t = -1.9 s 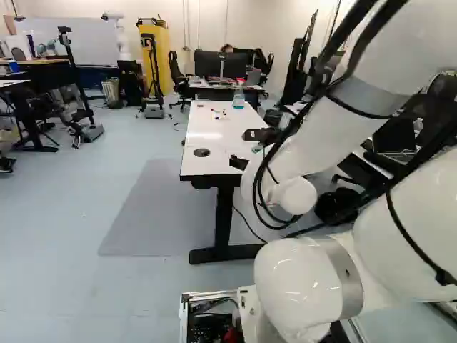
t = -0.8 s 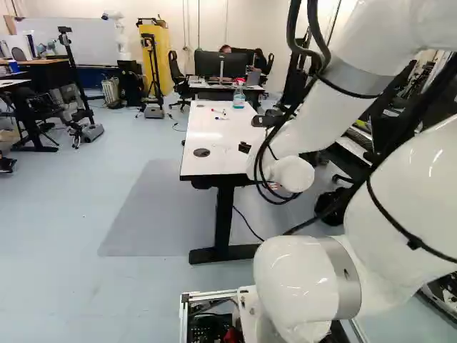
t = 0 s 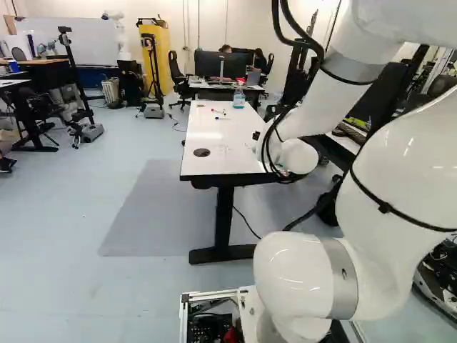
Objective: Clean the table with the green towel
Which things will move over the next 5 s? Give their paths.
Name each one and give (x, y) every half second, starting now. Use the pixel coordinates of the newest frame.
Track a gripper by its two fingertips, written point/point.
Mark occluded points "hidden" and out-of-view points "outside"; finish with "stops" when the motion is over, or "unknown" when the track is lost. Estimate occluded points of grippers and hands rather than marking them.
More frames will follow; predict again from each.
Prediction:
green towel: (276, 156) (276, 156) (276, 156) (276, 156) (276, 156) (276, 156) (276, 156) (276, 155) (275, 153) (275, 151) (271, 147)
robot's right gripper: (258, 134)/(287, 137) (265, 138)/(293, 142) (263, 140)/(291, 142) (263, 143)/(290, 145) (263, 147)/(290, 150) (263, 149)/(289, 152) (263, 149)/(289, 152) (272, 151)/(279, 151) (274, 148)/(278, 149) (274, 143)/(278, 143) (271, 139)/(275, 139)

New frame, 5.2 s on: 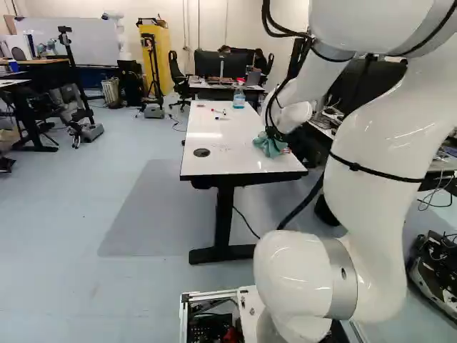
green towel: (270, 145) (265, 142) (260, 141) (258, 142) (258, 143) (258, 144) (258, 144) (254, 143) (248, 144) (248, 147) (253, 149)
robot's right gripper: (269, 138)/(273, 138) (264, 135)/(268, 135) (258, 133)/(261, 133) (257, 136)/(260, 136) (257, 138)/(260, 138) (257, 141)/(260, 141) (257, 142)/(260, 142) (253, 140)/(256, 140) (245, 140)/(248, 140) (246, 144)/(249, 144) (254, 146)/(258, 146)

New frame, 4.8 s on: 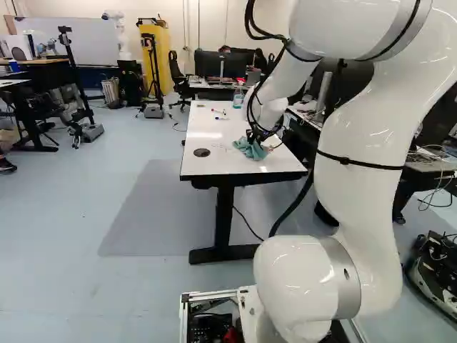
green towel: (250, 149) (258, 149) (261, 145) (255, 143) (249, 142) (247, 145) (251, 147) (256, 148) (258, 150) (261, 154) (262, 157)
robot's right gripper: (250, 146)/(254, 146) (259, 146)/(263, 146) (261, 142)/(264, 142) (254, 139)/(257, 139) (246, 139)/(249, 138) (246, 142)/(249, 142) (252, 146)/(256, 146) (256, 144)/(259, 144) (257, 144)/(261, 144) (259, 149)/(263, 149) (260, 152)/(264, 152)

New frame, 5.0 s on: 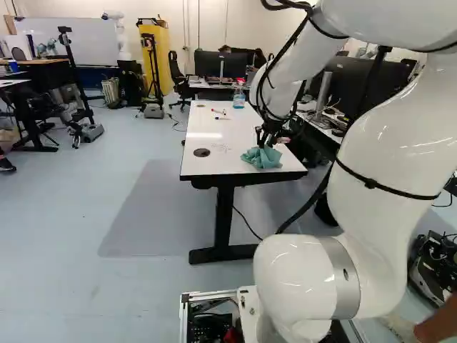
green towel: (262, 157) (260, 150) (252, 140) (244, 137) (242, 139) (241, 142) (240, 143) (240, 144) (241, 145) (239, 145) (233, 142)
robot's right gripper: (260, 152)/(264, 152) (259, 144)/(263, 144) (250, 132)/(254, 132) (243, 131)/(247, 131) (242, 133)/(245, 132) (240, 135)/(244, 134) (240, 139)/(243, 139) (240, 141)/(244, 141) (240, 144)/(244, 143) (240, 143)/(244, 143) (232, 140)/(235, 140)

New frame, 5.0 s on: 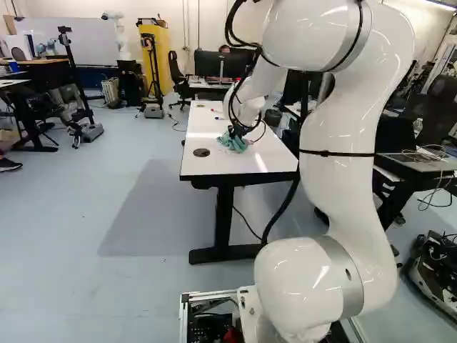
green towel: (233, 142) (224, 141) (216, 141) (216, 146) (223, 149) (232, 149) (238, 147) (233, 145) (226, 143) (220, 142) (218, 146)
robot's right gripper: (232, 140)/(235, 140) (223, 139)/(226, 139) (215, 140)/(218, 140) (215, 144)/(218, 144) (223, 147)/(226, 147) (233, 147)/(236, 147) (240, 146)/(243, 146) (236, 142)/(240, 141) (228, 140)/(231, 139) (219, 139)/(222, 139) (217, 143)/(220, 143)

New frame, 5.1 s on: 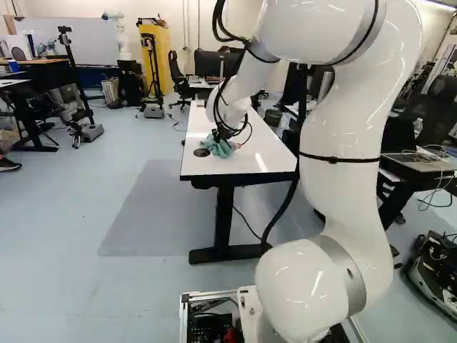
green towel: (217, 146) (222, 150) (231, 152) (234, 148) (235, 147) (238, 149) (238, 152) (246, 153) (247, 152) (247, 149) (246, 147)
robot's right gripper: (217, 144)/(220, 144) (222, 148)/(225, 148) (232, 149)/(235, 149) (237, 146)/(240, 146) (236, 144)/(239, 143) (237, 144)/(240, 144) (237, 146)/(241, 146) (245, 148)/(249, 148) (254, 148)/(258, 148) (253, 146)/(257, 146) (244, 141)/(248, 141)

